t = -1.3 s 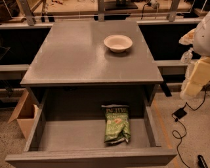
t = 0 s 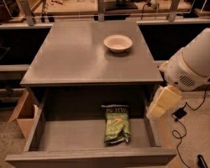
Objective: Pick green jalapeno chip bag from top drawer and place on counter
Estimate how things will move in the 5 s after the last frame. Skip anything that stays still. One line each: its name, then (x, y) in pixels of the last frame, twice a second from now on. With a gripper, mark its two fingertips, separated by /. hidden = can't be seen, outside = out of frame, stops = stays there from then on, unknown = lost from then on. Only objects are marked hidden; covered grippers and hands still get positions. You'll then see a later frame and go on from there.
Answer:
robot gripper: (150, 117)/(150, 109) (138, 119)/(140, 110) (134, 119)/(136, 111) (130, 126)/(133, 118) (125, 133)/(128, 124) (121, 135)/(125, 126) (118, 136)/(122, 127) (115, 139)/(120, 128) (115, 138)/(120, 129) (118, 131)/(121, 125) (119, 124)/(122, 119)

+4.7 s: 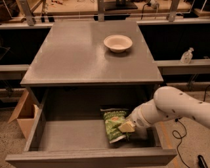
green jalapeno chip bag: (116, 125) (115, 120) (116, 115) (117, 110) (111, 99) (101, 84) (87, 73) (73, 66) (64, 59) (64, 61) (64, 63)
robot gripper: (119, 129)/(121, 124) (119, 122)/(122, 117) (120, 117)/(123, 111) (122, 113)/(125, 107) (117, 102)/(120, 96) (107, 87)/(110, 81) (93, 75)/(95, 69) (77, 66)/(80, 61) (67, 59)/(70, 54) (67, 61)/(68, 56) (67, 63)/(67, 58)

